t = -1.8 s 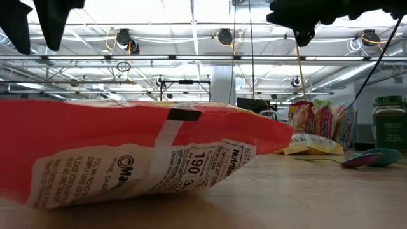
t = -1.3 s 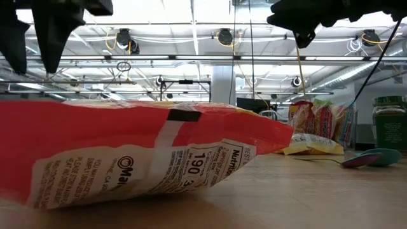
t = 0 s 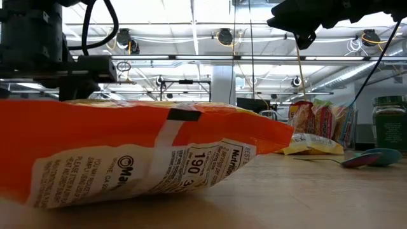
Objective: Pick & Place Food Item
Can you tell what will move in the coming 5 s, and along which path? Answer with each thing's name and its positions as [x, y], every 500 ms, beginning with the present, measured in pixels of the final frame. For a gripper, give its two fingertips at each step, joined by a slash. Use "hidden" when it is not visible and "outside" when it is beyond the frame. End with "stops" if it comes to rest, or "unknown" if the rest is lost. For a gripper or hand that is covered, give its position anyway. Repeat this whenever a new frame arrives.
purple-labeled spice bottle: hidden hidden hidden hidden hidden [226, 2] [231, 0] [241, 0] [248, 1] stops
robot's left gripper: outside/[62, 143] outside/[47, 152] [3, 154]/[46, 151] [104, 123]/[130, 110] [208, 48]/[221, 26] [228, 4]/outside outside outside [247, 2]/outside stops
robot's right gripper: [272, 14]/[268, 23] [271, 14]/[268, 23] [271, 15]/[268, 23] outside/[265, 1] outside/[255, 5] outside/[244, 19] outside/[236, 11] outside/[236, 4] outside/[236, 6] outside/[237, 4] outside/[237, 5]

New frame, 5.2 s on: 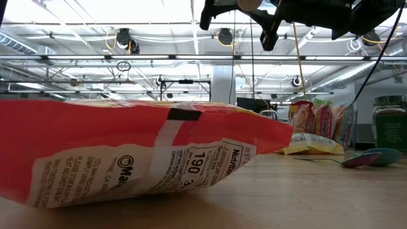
purple-labeled spice bottle: [249, 1] [252, 2] [253, 3] [253, 3] [252, 4] [251, 3] [228, 2] [166, 6] [120, 26] [115, 56] [109, 85]
robot's left gripper: [249, 4]/outside outside outside [244, 6]/outside [244, 2]/outside [245, 1]/outside outside outside [112, 21]/[123, 16] [108, 60]/[120, 56] [107, 73]/[120, 71]
robot's right gripper: outside/[238, 4] outside/[240, 11] outside/[241, 16] outside/[241, 15] outside/[241, 15] outside/[240, 17] outside/[240, 13] outside/[240, 13] [242, 1]/[238, 25] [240, 17]/[240, 39] [240, 20]/[243, 41]

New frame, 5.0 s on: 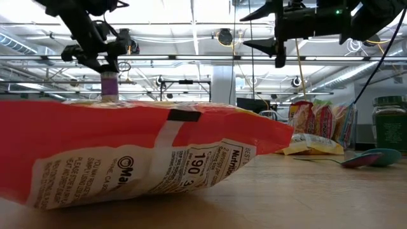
purple-labeled spice bottle: [109, 85] [115, 101] hidden hidden hidden hidden hidden hidden hidden hidden hidden
robot's left gripper: [107, 73]/[120, 71] [116, 91]/[129, 89] [127, 104]/[140, 103] [131, 109]/[142, 109] [129, 113]/[141, 112] [129, 114]/[142, 114] [131, 113]/[144, 112] [132, 110]/[145, 110] [136, 87]/[148, 86] [145, 31]/[149, 20] outside
robot's right gripper: [240, 20]/[243, 41] [242, 30]/[247, 49] [241, 43]/[246, 60] [240, 44]/[245, 60] [240, 45]/[245, 62] [240, 45]/[246, 62] [240, 46]/[246, 63] [240, 46]/[246, 63] [240, 46]/[245, 63] [241, 38]/[245, 55] outside/[237, 7]

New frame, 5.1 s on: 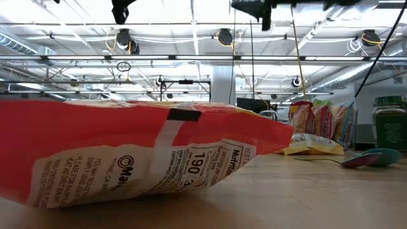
yellow ramen packet: [309, 144] [309, 144] [309, 144] [304, 142] [294, 138] [265, 112] [235, 68] [228, 37] [228, 30] [228, 27] [226, 24]
robot's left gripper: outside outside outside outside outside outside [190, 27]/[192, 4] [185, 43]/[188, 23] [199, 48]/[200, 27] [202, 38]/[202, 24] [201, 17]/[201, 17]
robot's right gripper: outside/[231, 3] [264, 51]/[273, 65] [307, 123]/[325, 128] [301, 136]/[318, 142] [297, 136]/[298, 137] [257, 104]/[257, 104] [233, 50]/[233, 50] [231, 24]/[231, 24] [231, 15]/[231, 15] [231, 14]/[231, 14] [232, 10]/[232, 11]

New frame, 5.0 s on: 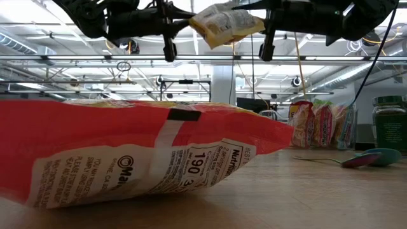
yellow ramen packet: [226, 24] [224, 16] [206, 9] [200, 14] [198, 25] [196, 27] [197, 27] [200, 27] [201, 31] [210, 45] [229, 50]
robot's left gripper: [201, 17]/[201, 17] outside outside outside outside outside outside outside outside outside outside
robot's right gripper: [232, 10]/[232, 11] outside/[234, 5] outside outside outside outside/[201, 8] outside outside [201, 1]/[201, 1] [204, 15]/[204, 15] [228, 33]/[228, 33]

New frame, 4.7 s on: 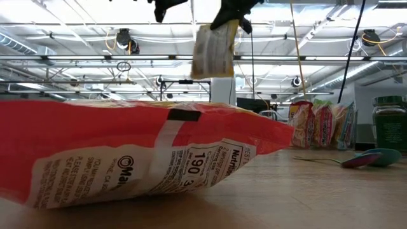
yellow ramen packet: [214, 50] [240, 50] [259, 61] [274, 77] [281, 95] [282, 102] [283, 109] [285, 115] [287, 121] [288, 123] [289, 123]
robot's left gripper: outside [170, 2]/outside [165, 12]/[165, 1] [164, 14]/[164, 3] [164, 14]/[164, 2] [164, 13]/[164, 2] [164, 14]/[165, 3] [165, 14]/[165, 3] [166, 12]/[166, 0] stops
robot's right gripper: [211, 27]/[211, 27] [237, 32]/[237, 32] [255, 44]/[255, 44] [274, 58]/[274, 58] [279, 78]/[279, 78] [282, 80]/[282, 80] [280, 89]/[280, 89] [285, 100]/[285, 100] [287, 105]/[287, 105] [287, 105]/[288, 105] [285, 104]/[291, 104]

